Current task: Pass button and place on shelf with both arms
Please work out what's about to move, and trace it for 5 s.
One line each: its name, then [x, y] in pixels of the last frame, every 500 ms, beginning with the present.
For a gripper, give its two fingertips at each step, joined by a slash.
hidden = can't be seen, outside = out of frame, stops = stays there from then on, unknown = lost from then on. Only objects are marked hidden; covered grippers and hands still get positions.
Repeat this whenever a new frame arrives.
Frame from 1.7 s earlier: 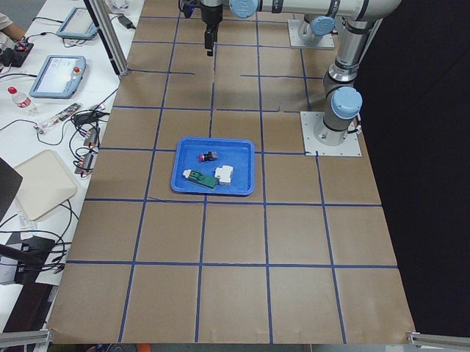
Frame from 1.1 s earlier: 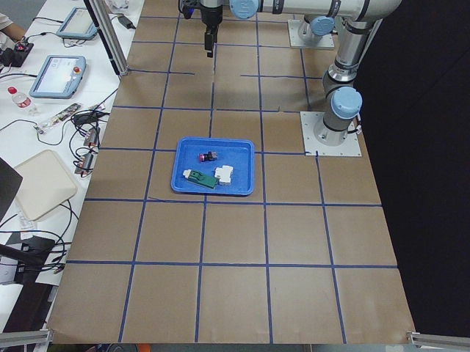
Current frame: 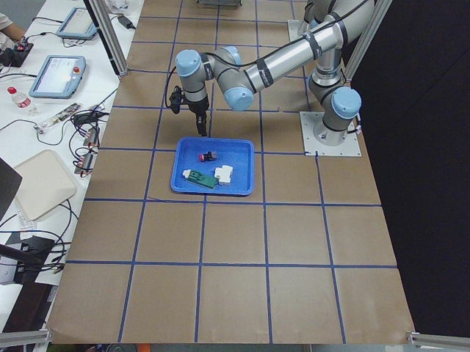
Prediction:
red and black push button: [208, 156] [208, 157] [206, 154] [199, 146] [193, 138] [190, 108] [197, 71] [205, 39] hidden hidden hidden
robot's left gripper: [205, 142]/[205, 125] [211, 158]/[209, 141] [215, 161]/[213, 146] [213, 157]/[212, 150] [201, 147]/[203, 140] [190, 111]/[196, 106] [192, 78]/[200, 75] [203, 40]/[211, 39] [215, 13]/[223, 14] outside/[224, 1] outside

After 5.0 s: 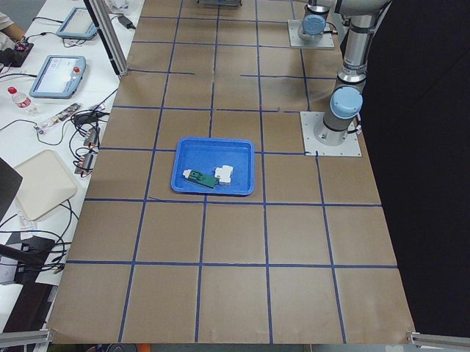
robot's left gripper: outside outside outside outside outside outside outside outside [204, 23]/[224, 18] [199, 49]/[215, 39] [200, 56]/[212, 43]

